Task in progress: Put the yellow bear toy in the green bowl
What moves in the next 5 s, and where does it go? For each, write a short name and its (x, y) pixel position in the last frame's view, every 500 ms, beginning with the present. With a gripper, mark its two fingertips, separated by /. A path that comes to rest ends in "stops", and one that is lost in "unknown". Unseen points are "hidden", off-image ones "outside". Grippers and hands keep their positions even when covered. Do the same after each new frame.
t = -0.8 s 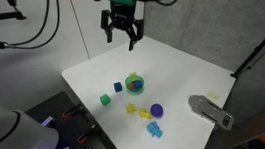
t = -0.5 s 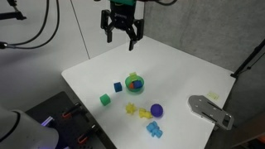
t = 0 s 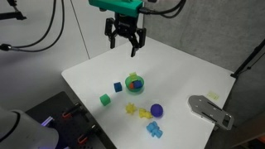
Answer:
yellow bear toy: (145, 113) (145, 113) (145, 113) (145, 113) (145, 113) (145, 113) (145, 113) (145, 113) (145, 113) (145, 108) (146, 103)
gripper: (132, 57)/(113, 49) (138, 73)/(122, 65) (143, 86)/(130, 77) (143, 97)/(135, 86) (146, 107)/(141, 95) (147, 114)/(142, 102) (147, 115)/(143, 104) (145, 116)/(143, 105) (145, 118)/(143, 107) (145, 116)/(143, 109) (145, 107)/(144, 101)

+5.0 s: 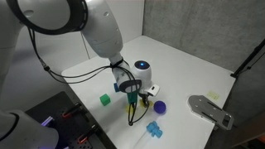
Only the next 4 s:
yellow bear toy: (146, 103) (140, 92) (134, 80) (132, 81) (132, 83) stops
purple ball: (160, 107) (158, 106) (156, 105) (151, 102) (149, 101) stops
gripper: (145, 107)/(144, 101) (140, 92)/(137, 86) (136, 81)/(132, 77) (135, 80)/(130, 76) (140, 82)/(132, 76) (140, 80)/(132, 74) (137, 80)/(129, 72) (130, 83)/(121, 75) (121, 79)/(111, 70)

